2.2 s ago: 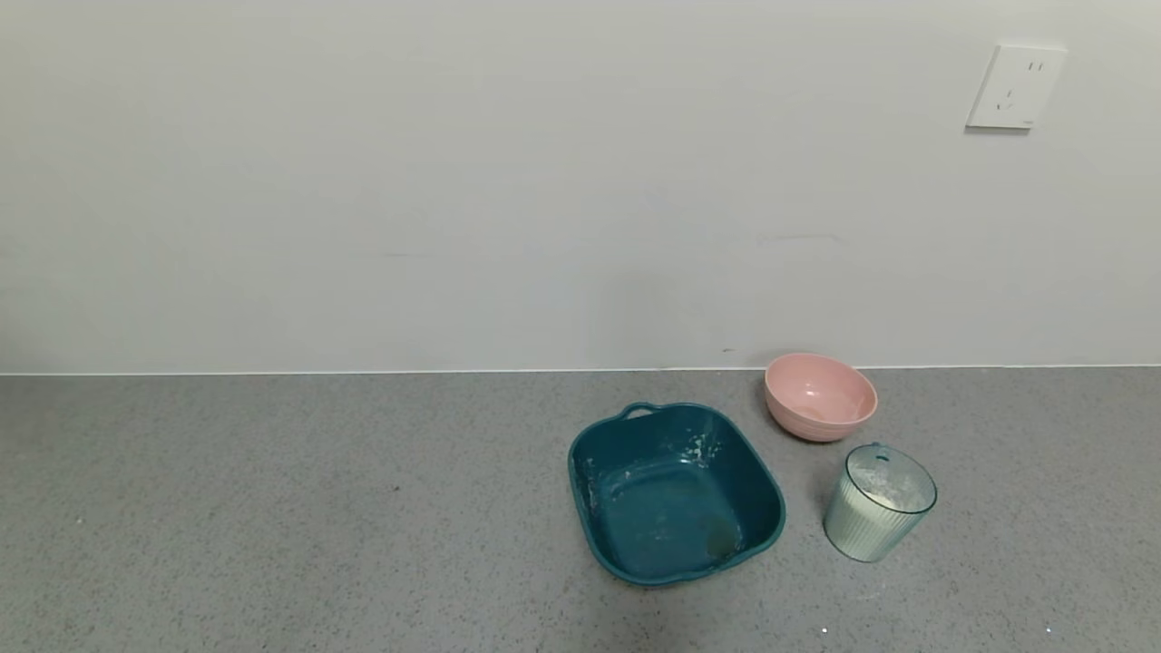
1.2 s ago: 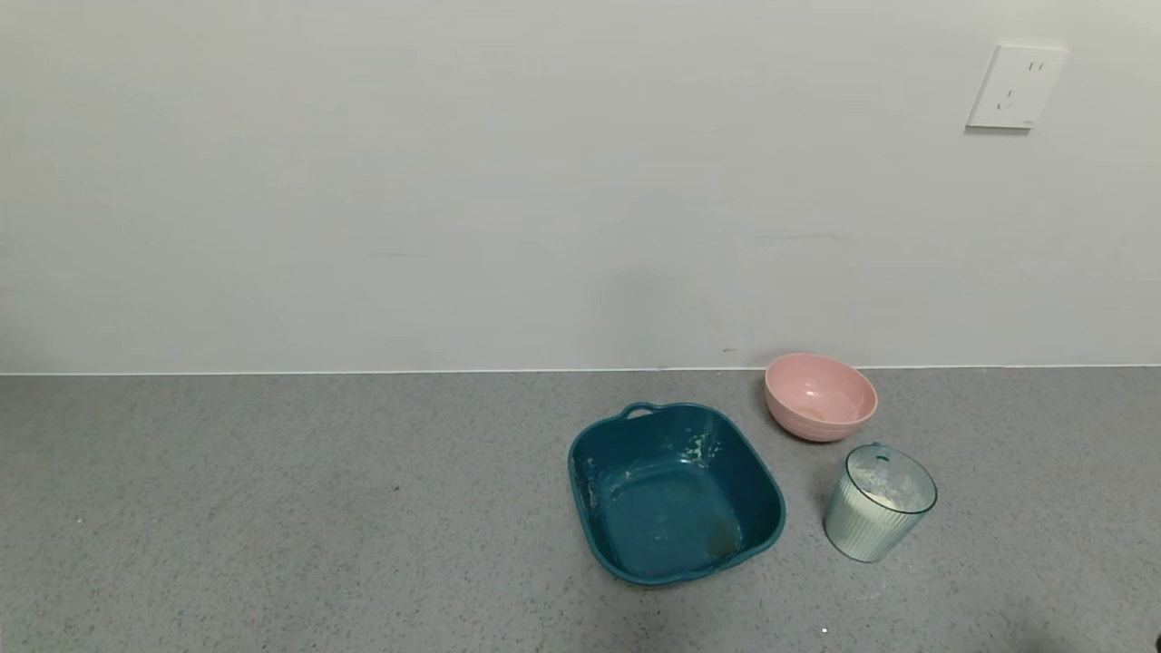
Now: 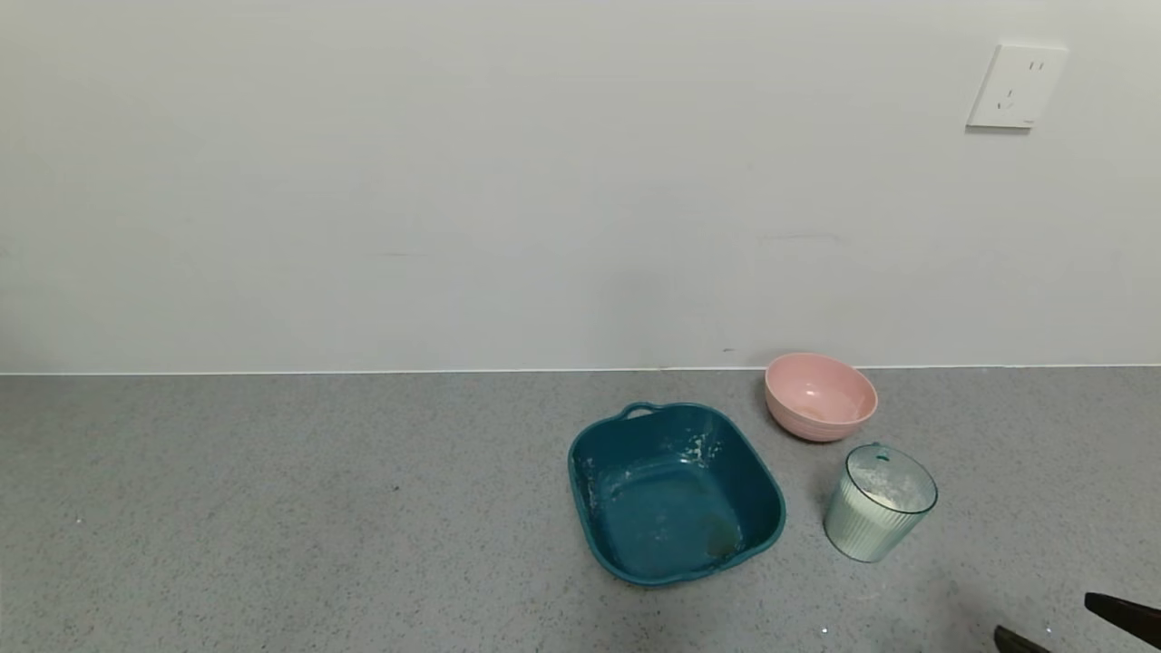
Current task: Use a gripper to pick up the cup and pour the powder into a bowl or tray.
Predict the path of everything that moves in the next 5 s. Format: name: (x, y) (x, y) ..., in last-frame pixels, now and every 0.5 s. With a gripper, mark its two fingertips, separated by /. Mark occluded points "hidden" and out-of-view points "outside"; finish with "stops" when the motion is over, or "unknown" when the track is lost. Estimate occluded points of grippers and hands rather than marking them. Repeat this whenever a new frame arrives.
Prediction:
clear ribbed teal cup: (880, 502) (880, 502) (880, 502) (880, 502) (880, 502) (879, 498) (880, 493) (888, 487) (903, 467) (918, 441) (922, 400)
white powder: (873, 517) (873, 517) (873, 517) (873, 517) (873, 517) (872, 512) (872, 508) (881, 501) (895, 481) (909, 456) (916, 419)
robot's right gripper: (1004, 632)/(1093, 599) (940, 599)/(1025, 580) (893, 556)/(973, 547) (861, 536)/(935, 531) (834, 520)/(904, 514) (829, 517)/(896, 512) (838, 511)/(891, 508) (842, 508)/(895, 505) (856, 484)/(910, 482) (869, 463)/(927, 457) (887, 442)/(947, 411)

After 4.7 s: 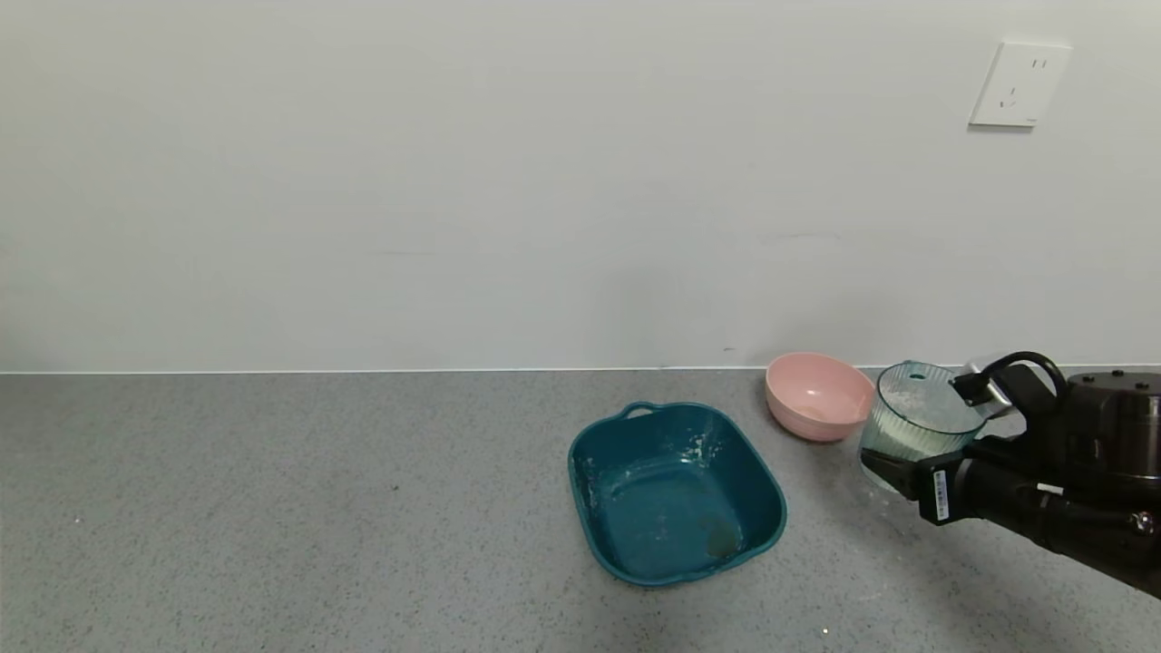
clear ribbed teal cup: (923, 424) (920, 379) (870, 378) (816, 381) (803, 386) (793, 391) (787, 395) (783, 398) (779, 408) (789, 393) (818, 390)
white powder: (914, 441) (918, 400) (876, 396) (830, 396) (816, 399) (803, 405) (789, 411) (774, 419) (742, 456) (703, 526) (698, 530)
robot's right gripper: (874, 454)/(933, 439) (887, 419)/(948, 382) (833, 408)/(886, 362) (815, 416)/(851, 358) (815, 411)/(844, 352) (817, 413)/(829, 353) (819, 413)/(822, 352) (815, 413)/(807, 353) (810, 419)/(793, 361) (813, 408)/(807, 348) (825, 403)/(846, 343)

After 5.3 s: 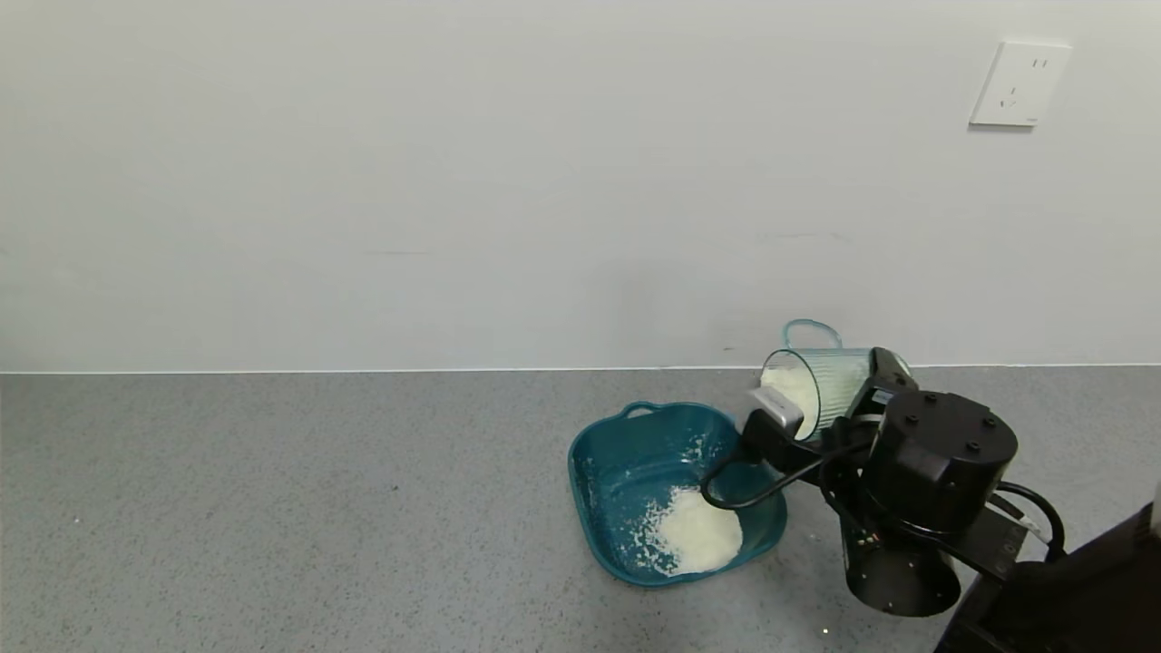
clear ribbed teal cup: (833, 388) (857, 388) (870, 409) (899, 431) (917, 445) (921, 460) (906, 478) (896, 494) (894, 506) stops
robot's right gripper: (841, 411)/(875, 355) (854, 421)/(915, 379) (842, 440)/(916, 417) (850, 455)/(922, 445) (874, 469)/(943, 464) (867, 484)/(934, 479) (858, 501)/(922, 499) (850, 515)/(913, 514) (849, 525)/(911, 525) (846, 527)/(916, 526) (844, 528)/(921, 527)

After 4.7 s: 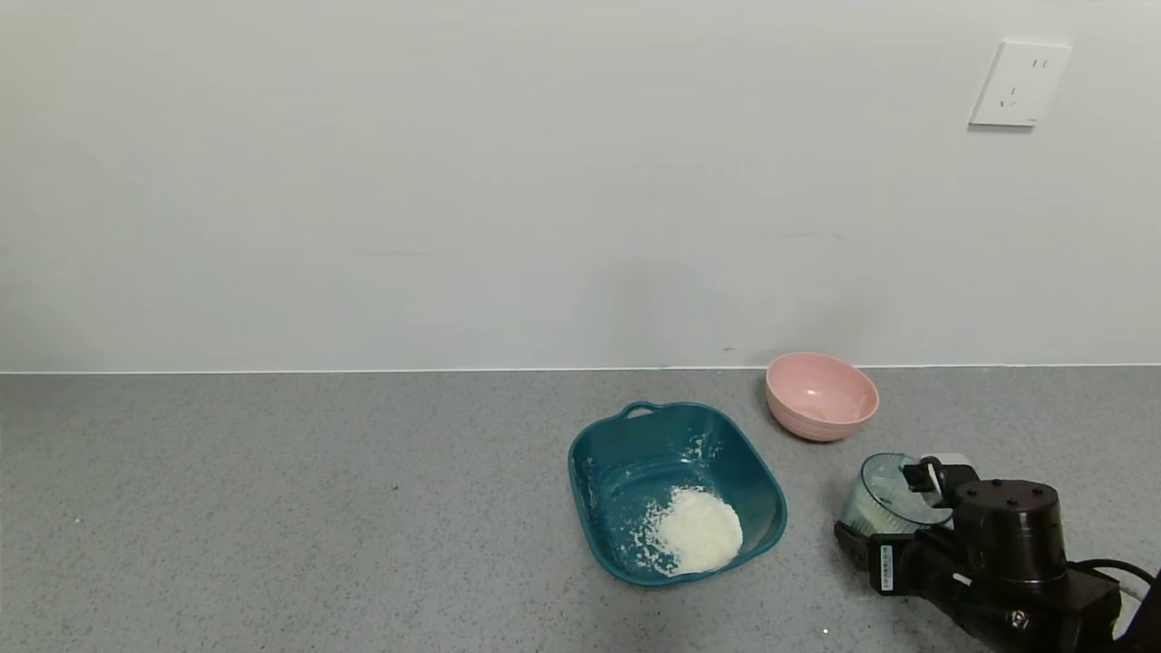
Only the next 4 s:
robot's right gripper: (844, 528)/(917, 526) (846, 525)/(925, 524) (877, 521)/(966, 521) (994, 553)/(1101, 554) (1120, 605)/outside outside outside outside outside

